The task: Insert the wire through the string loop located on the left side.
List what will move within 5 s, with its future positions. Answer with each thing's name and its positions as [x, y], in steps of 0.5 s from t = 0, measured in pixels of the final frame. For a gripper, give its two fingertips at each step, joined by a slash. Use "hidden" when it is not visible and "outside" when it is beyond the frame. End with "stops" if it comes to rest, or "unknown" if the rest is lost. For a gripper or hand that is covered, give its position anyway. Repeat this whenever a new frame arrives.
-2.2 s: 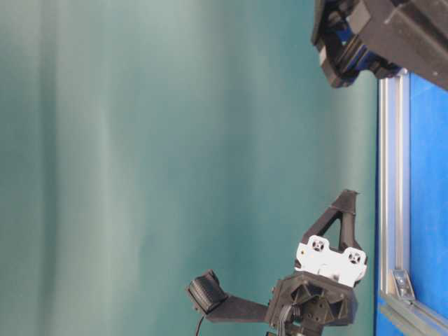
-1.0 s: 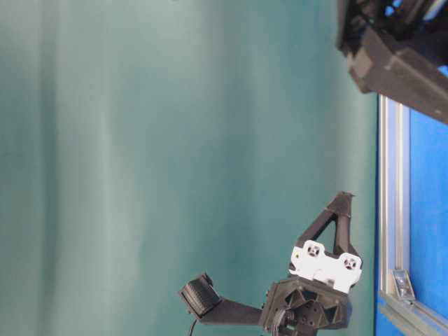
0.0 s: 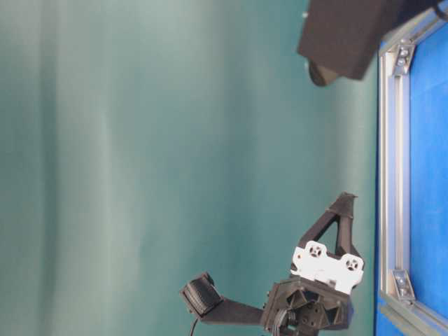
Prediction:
black wire with USB plug: hidden hidden hidden hidden hidden hidden hidden hidden hidden [442, 284] [445, 311]
left gripper: [354, 195]/[347, 194] [356, 198]/[350, 197] [359, 200]/[352, 198] stops

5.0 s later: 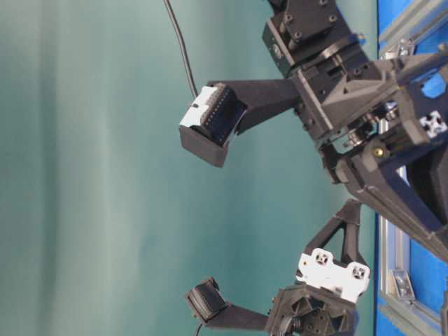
left gripper: [361, 202]/[354, 200] [361, 202]/[354, 200] [361, 202]/[354, 200] [361, 202]/[354, 200] [361, 202]/[354, 200] [361, 202]/[354, 200] [361, 202]/[354, 200] [359, 224]/[353, 222] [366, 314]/[360, 312] outside outside

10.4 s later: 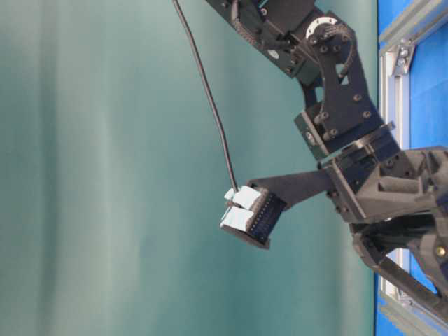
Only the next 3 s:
right gripper: outside outside outside [447, 335]/[428, 321] [339, 332]/[315, 315] [300, 326]/[287, 315] [300, 326]/[287, 315]

